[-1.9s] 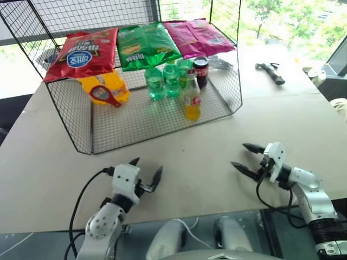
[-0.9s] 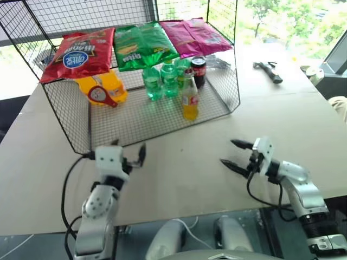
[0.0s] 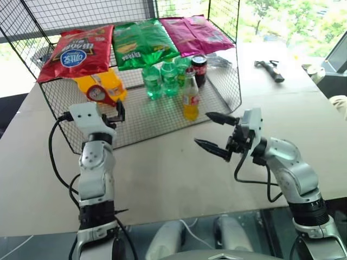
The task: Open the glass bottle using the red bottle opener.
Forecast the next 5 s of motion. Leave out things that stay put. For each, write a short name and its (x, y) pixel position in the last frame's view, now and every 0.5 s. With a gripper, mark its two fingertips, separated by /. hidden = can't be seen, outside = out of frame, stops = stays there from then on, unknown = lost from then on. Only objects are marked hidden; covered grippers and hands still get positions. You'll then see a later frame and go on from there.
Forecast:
red bottle opener: (100, 96) (101, 94) (102, 91) (104, 89) (105, 87) (129, 96) (178, 131) (197, 158) (202, 166) (214, 140) (245, 87)
left gripper: (92, 101)/(119, 99) (94, 95)/(111, 93) (98, 92)/(103, 91) (100, 91)/(104, 89) (102, 89)/(106, 88) (125, 100)/(129, 99) (173, 133)/(176, 134) (193, 157)/(195, 159) (198, 165)/(200, 167) (189, 141)/(200, 152) (169, 94)/(191, 105)
right gripper: (205, 114)/(194, 139) (203, 112)/(191, 138) (201, 109)/(189, 136) (200, 105)/(188, 133) (200, 103)/(188, 131) (200, 107)/(188, 134) (202, 136)/(193, 160) (203, 169)/(200, 192) (205, 181)/(204, 190) (214, 153)/(213, 155) (243, 96)/(239, 99)

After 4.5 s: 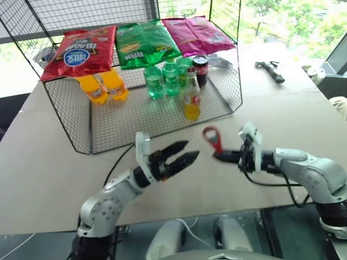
red bottle opener: (214, 140) (245, 87) (244, 88) (243, 91) (242, 94) (242, 93) (240, 91) (237, 91) (236, 90) (233, 90) (231, 90)
glass bottle of orange soda: (192, 96) (191, 96) (192, 96) (191, 96) (190, 96) (180, 109) (170, 124) (168, 132) (170, 128) (169, 130) (168, 132)
red metal bottle cap: (191, 70) (190, 69) (191, 69) (190, 69) (189, 68) (180, 82) (168, 100) (163, 110) (169, 105) (165, 108) (162, 110)
left gripper: (189, 141)/(200, 152) (169, 94)/(191, 105) (173, 86)/(195, 95) (182, 87)/(203, 96) (188, 89)/(209, 96) (180, 102)/(198, 110) (171, 117)/(188, 125) (168, 123)/(189, 132) (165, 109)/(191, 123) (161, 110)/(188, 123) (157, 111)/(184, 122)
right gripper: (214, 153)/(213, 155) (243, 96)/(239, 99) (243, 96)/(239, 99) (243, 100)/(238, 102) (242, 102)/(237, 105) (241, 101)/(236, 104) (240, 100)/(234, 103) (236, 100)/(232, 102) (235, 99)/(230, 101) (233, 98)/(228, 101) (231, 98)/(226, 101)

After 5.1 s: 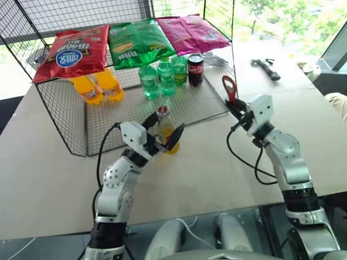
red bottle opener: (230, 89) (229, 89) (227, 89) (226, 90) (225, 90) (210, 95) (178, 107) (171, 109) (172, 107) (171, 99) (175, 94)
left gripper: (158, 111)/(184, 123) (158, 109)/(183, 120) (159, 107)/(182, 116) (160, 106)/(183, 116) (159, 108)/(181, 116) (159, 109)/(180, 115) (161, 108)/(181, 114) (159, 110)/(179, 116) (160, 110)/(179, 115) (160, 109)/(179, 115) (160, 111)/(181, 118)
right gripper: (230, 97)/(225, 100) (229, 97)/(224, 100) (228, 97)/(223, 100) (227, 98)/(222, 100) (226, 99)/(221, 101) (213, 101)/(209, 104) (182, 105)/(181, 110) (180, 102)/(179, 107) (180, 96)/(181, 102) (181, 84)/(181, 91) (184, 80)/(183, 86)

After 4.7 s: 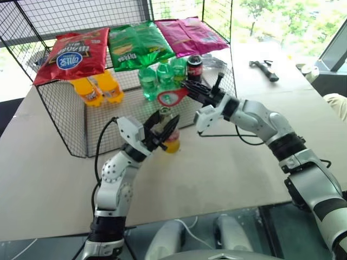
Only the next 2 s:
red bottle opener: (172, 96) (176, 92) (180, 88) (193, 109) (209, 138)
left gripper: (160, 109)/(179, 115) (160, 112)/(182, 120) (159, 114)/(184, 125) (155, 125)/(178, 138) (139, 141)/(160, 153)
right gripper: (182, 81)/(182, 88) (185, 79)/(185, 85) (188, 76)/(188, 82) (198, 108)/(196, 114) (213, 145)/(204, 152)

